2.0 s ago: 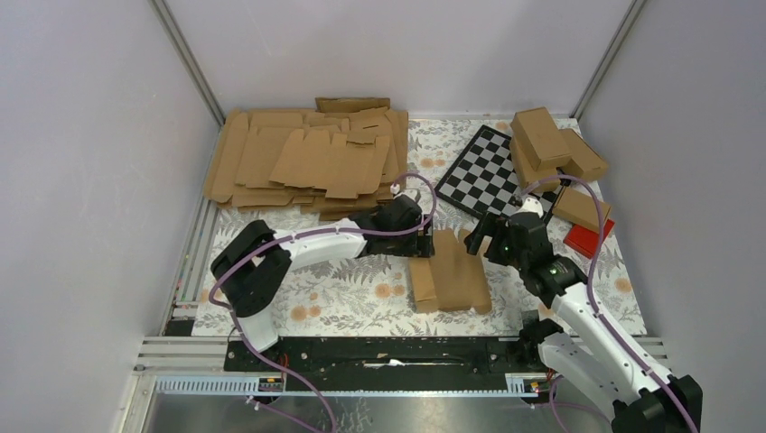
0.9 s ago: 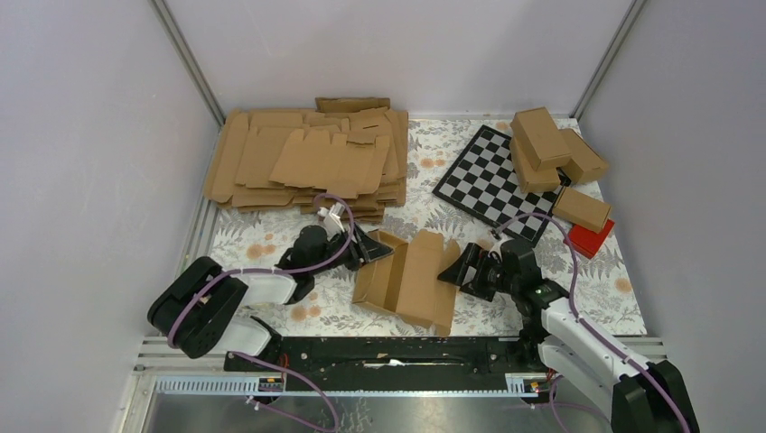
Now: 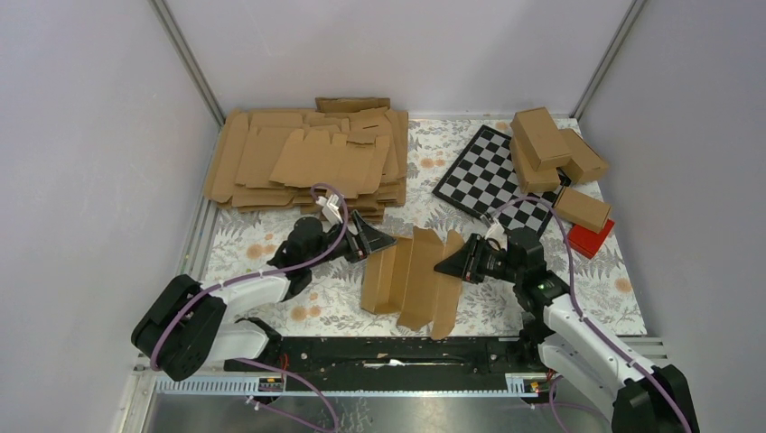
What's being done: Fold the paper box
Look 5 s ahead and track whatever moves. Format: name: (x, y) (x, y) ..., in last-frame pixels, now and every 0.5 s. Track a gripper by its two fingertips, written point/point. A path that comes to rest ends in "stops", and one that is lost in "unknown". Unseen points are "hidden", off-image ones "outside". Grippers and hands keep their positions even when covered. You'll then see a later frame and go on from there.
brown cardboard box: (413, 280) (414, 274) (413, 279) (411, 278) (409, 278) (408, 276) (416, 272) (424, 270) (431, 267) (435, 263) (437, 261)
robot's left gripper: (383, 246)/(396, 239) (368, 248)/(390, 245) (362, 248)/(386, 247) (359, 255)/(384, 253) (358, 269)/(374, 268) (366, 275)/(366, 275) (376, 273)/(376, 273) (382, 271)/(390, 268) (382, 233)/(408, 233) (406, 212)/(427, 219) (421, 211)/(430, 216)
robot's right gripper: (435, 267)/(437, 268) (447, 257)/(450, 257) (444, 260)/(448, 260) (437, 254)/(442, 254) (429, 256)/(446, 259) (429, 271)/(443, 276) (428, 261)/(444, 265) (438, 254)/(447, 255) (446, 247)/(447, 247) (448, 237)/(448, 237) (449, 238)/(450, 238)

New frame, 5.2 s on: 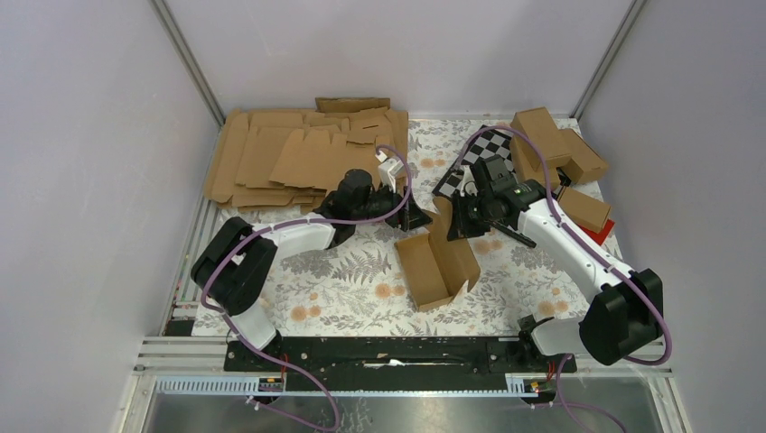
brown cardboard box: (437, 261) (436, 261) (435, 262) (434, 260) (430, 254) (426, 249) stops
robot's left gripper: (419, 211)/(431, 218) (426, 209)/(436, 214) (426, 226)/(426, 226) (419, 225)/(419, 225) stops
robot's right gripper: (449, 238)/(449, 238) (449, 237)/(449, 237) (437, 235)/(449, 233) (430, 246)/(458, 241) (434, 269)/(456, 258) (435, 265)/(448, 256) (431, 268)/(446, 257) (433, 268)/(442, 260) (432, 264)/(447, 256) (434, 261)/(450, 255) (428, 269)/(445, 260)

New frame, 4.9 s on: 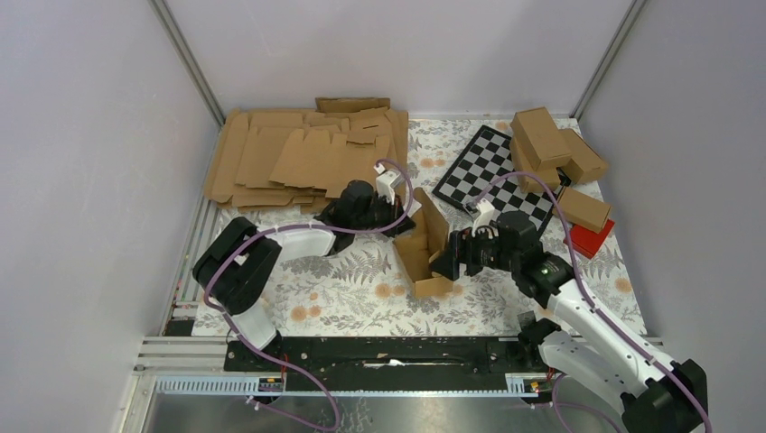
brown cardboard box: (423, 246) (419, 262) (424, 264) (431, 265) (430, 266) (427, 267) stops
robot's left gripper: (415, 224)/(415, 224) (411, 236)/(411, 236) (407, 238)/(407, 238) (408, 238)/(408, 239) (409, 240)/(409, 240) (399, 243)/(411, 251) (375, 246)/(400, 252) (390, 273)/(391, 273) (399, 274)/(399, 274) stops
robot's right gripper: (429, 266)/(447, 257) (423, 283)/(441, 273) (423, 280)/(444, 263) (425, 268)/(448, 257) (435, 261)/(447, 255) (433, 277)/(440, 274) (427, 280)/(436, 276) (420, 285)/(437, 278) (419, 270)/(446, 257) (442, 261)/(462, 259) (444, 262)/(450, 262)

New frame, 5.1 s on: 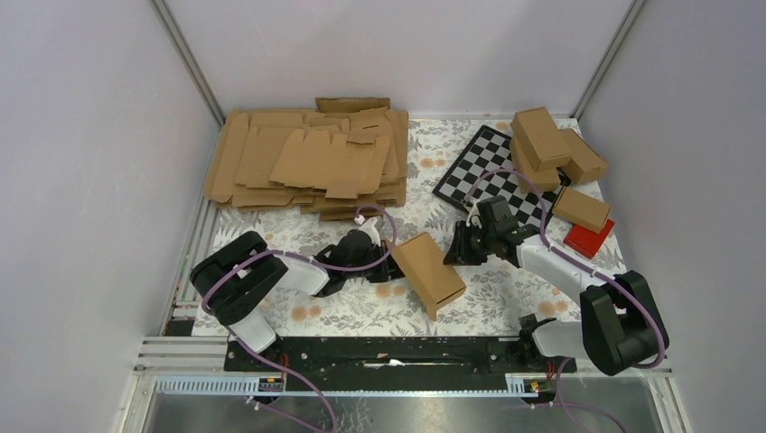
brown cardboard box: (427, 273) (427, 268) (432, 259) (430, 258) (436, 256) (446, 257) (441, 257) stops
robot's left gripper: (404, 273)/(404, 273) (408, 269)/(408, 269) (413, 262)/(413, 262) (404, 270)/(410, 269) (425, 260)/(432, 259) (433, 259)/(440, 258) (428, 260)/(435, 259) stops
robot's right gripper: (445, 261)/(450, 262) (446, 259)/(448, 260) (451, 256)/(453, 257) (450, 257)/(451, 257) (450, 262)/(451, 263) (446, 265)/(450, 266) (445, 266)/(451, 267) (445, 259)/(455, 260) (445, 258)/(464, 259) (434, 266)/(449, 263) (429, 271)/(450, 269)

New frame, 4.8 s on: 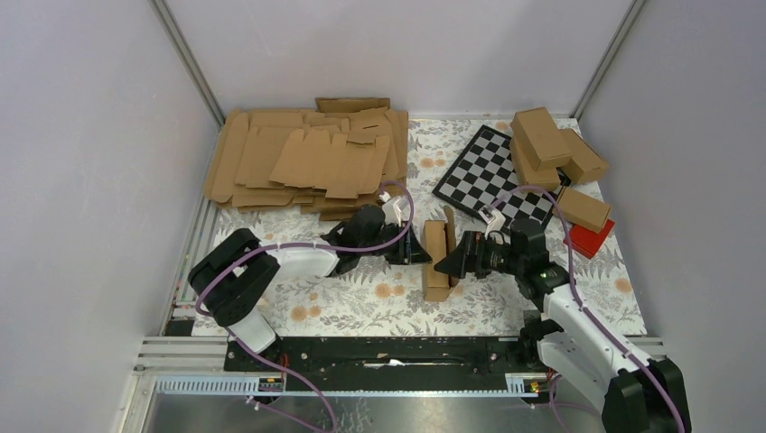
brown cardboard box: (438, 258) (440, 260) (444, 261) (436, 264) (420, 267) stops
robot's left gripper: (425, 259)/(431, 259) (428, 262)/(433, 261) (428, 267)/(436, 266) (380, 232)/(395, 230) (364, 220)/(381, 222) (361, 219)/(377, 224) (384, 228)/(392, 234) (395, 231)/(398, 234) (396, 230)/(401, 234) (396, 228)/(400, 231) (386, 229)/(402, 240)
robot's right gripper: (435, 267)/(451, 264) (424, 274)/(449, 271) (434, 280)/(450, 277) (431, 288)/(445, 282) (420, 287)/(432, 279) (424, 290)/(435, 281) (422, 296)/(432, 287) (423, 298)/(434, 289) (420, 295)/(431, 286) stops

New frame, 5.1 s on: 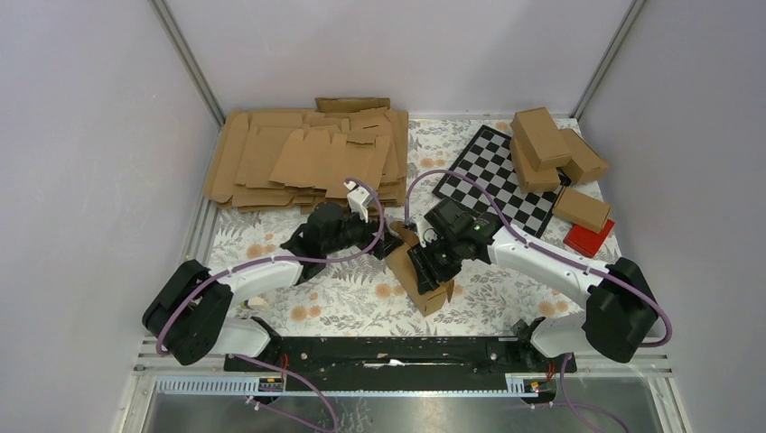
robot's left gripper: (383, 226)/(402, 239) (393, 220)/(404, 234) (402, 227)/(408, 234) (399, 229)/(401, 231) (398, 229)/(398, 229) (397, 231)/(397, 231) (396, 232)/(396, 232) (394, 238)/(394, 238) (393, 241)/(393, 241) (389, 246)/(389, 246) (395, 257)/(395, 257)
robot's right gripper: (420, 291)/(432, 283) (421, 291)/(431, 282) (421, 291)/(432, 282) (421, 291)/(432, 282) (416, 289)/(441, 272) (409, 280)/(435, 260) (417, 276)/(436, 260) (419, 277)/(435, 264) (418, 278)/(435, 265) (417, 277)/(442, 260) (426, 282)/(455, 264)

